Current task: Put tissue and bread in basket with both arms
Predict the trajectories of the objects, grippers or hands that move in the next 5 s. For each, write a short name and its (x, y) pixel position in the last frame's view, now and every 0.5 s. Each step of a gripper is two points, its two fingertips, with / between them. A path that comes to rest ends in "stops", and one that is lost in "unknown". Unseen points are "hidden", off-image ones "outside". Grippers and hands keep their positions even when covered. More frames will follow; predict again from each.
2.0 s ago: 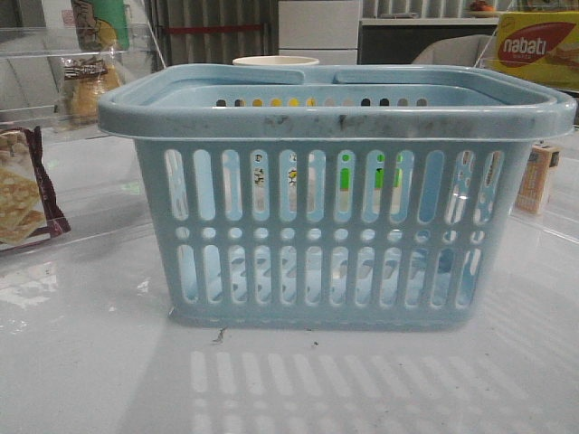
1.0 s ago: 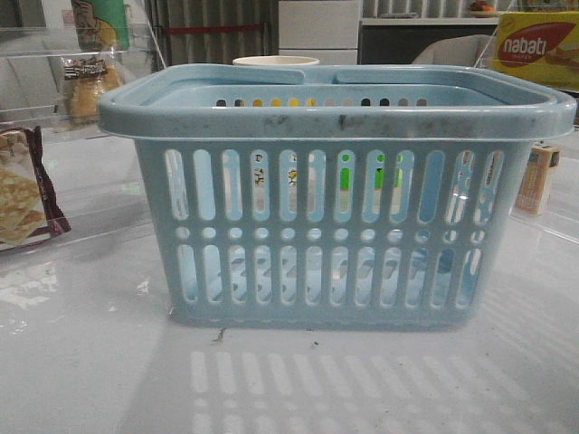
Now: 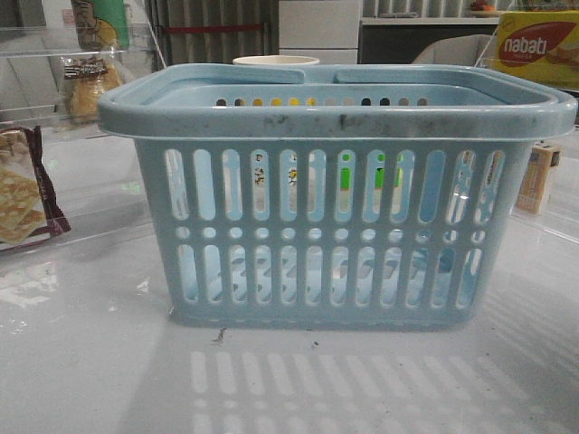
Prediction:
black tissue pack: hidden hidden hidden hidden hidden hidden (365, 76) (365, 192) (363, 257) stops

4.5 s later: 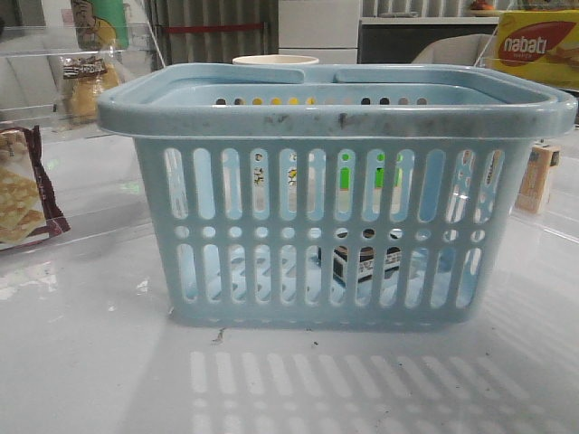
bread in clear wrapper: (90, 89) (90, 89) (91, 87) (166, 35) (220, 53) (214, 239) (220, 244) stops
left gripper: outside (31, 67)/(101, 71) (75, 90)/(95, 91) outside outside outside outside outside outside outside outside

